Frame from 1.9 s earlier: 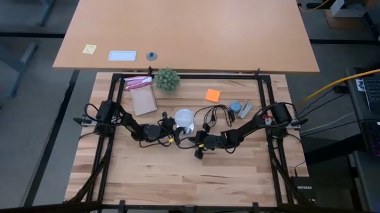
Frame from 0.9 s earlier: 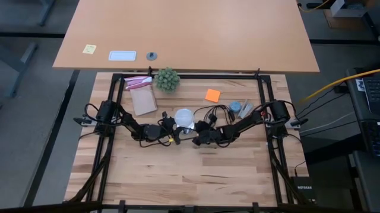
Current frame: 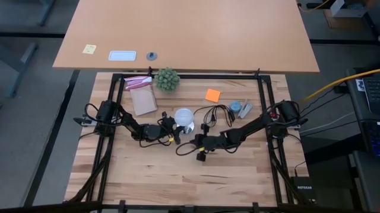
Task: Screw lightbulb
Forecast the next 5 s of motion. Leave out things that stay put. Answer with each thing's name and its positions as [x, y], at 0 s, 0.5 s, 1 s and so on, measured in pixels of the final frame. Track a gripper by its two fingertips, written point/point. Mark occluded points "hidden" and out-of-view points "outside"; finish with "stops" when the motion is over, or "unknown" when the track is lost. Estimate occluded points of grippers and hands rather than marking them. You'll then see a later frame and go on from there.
robot's right gripper: [189, 141]/[189, 140] [191, 133]/[191, 133] [194, 128]/[195, 127] [194, 126]/[194, 126] [188, 140]/[188, 140] [189, 133]/[189, 133] [191, 128]/[191, 128] [192, 123]/[192, 123] [191, 124]/[191, 124] [188, 136]/[188, 136] [189, 136]/[189, 136]

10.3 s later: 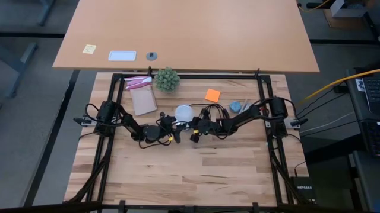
robot's left gripper: [182, 117]/[187, 123] [182, 116]/[187, 122] [180, 114]/[186, 121] [181, 113]/[186, 120] [172, 117]/[178, 123] [167, 125]/[171, 131] [167, 127]/[170, 132] [161, 117]/[162, 122] [151, 107]/[151, 114] [159, 117]/[161, 124] [160, 120]/[163, 128]
robot's right gripper: [188, 122]/[188, 122] [188, 123]/[188, 123] [189, 123]/[189, 123] [189, 123]/[189, 123] [189, 123]/[189, 123] [189, 124]/[189, 124] [199, 131]/[199, 131] [220, 109]/[220, 109] [241, 97]/[241, 97] [234, 100]/[234, 99] [217, 114]/[219, 105]

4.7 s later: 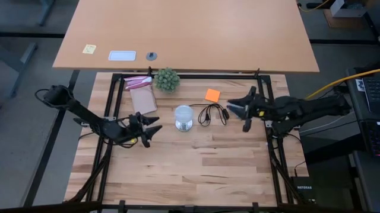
robot's left gripper: [160, 118]/[162, 126] [160, 121]/[163, 128] [161, 115]/[166, 121] [172, 117]/[177, 123] [177, 115]/[183, 122] [177, 124]/[182, 131] [178, 126]/[181, 133] [182, 124]/[185, 131] [182, 124]/[185, 130] [181, 122]/[184, 128] [180, 118]/[184, 125]
robot's right gripper: [228, 105]/[229, 101] [212, 119]/[214, 109] [223, 108]/[227, 99] [217, 116]/[219, 108] [210, 123]/[213, 116] [209, 123]/[212, 116] stops

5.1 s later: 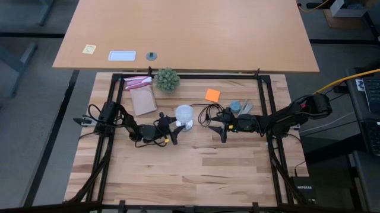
black power cord: [211, 114] [211, 114] [211, 114] [211, 114] [211, 114] [211, 114] [211, 114] [214, 116] [216, 133] [218, 151] [218, 154]
robot's right gripper: [208, 126]/[210, 119] [208, 126]/[210, 119] [208, 124]/[211, 117] [200, 122]/[203, 114] [196, 121]/[197, 114] [197, 123]/[198, 115] [199, 118]/[201, 111] [207, 118]/[209, 111] [210, 137]/[211, 130] [215, 157]/[216, 150] [215, 163]/[216, 156]

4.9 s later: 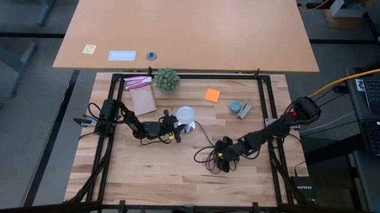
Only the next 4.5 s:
robot's right gripper: [215, 163]/[216, 155] [211, 154]/[213, 145] [205, 134]/[207, 126] [204, 126]/[207, 120] [205, 133]/[205, 132] [202, 145]/[202, 145] [195, 143]/[195, 142] [195, 138]/[195, 138] [195, 143]/[195, 139] [197, 126]/[199, 121]

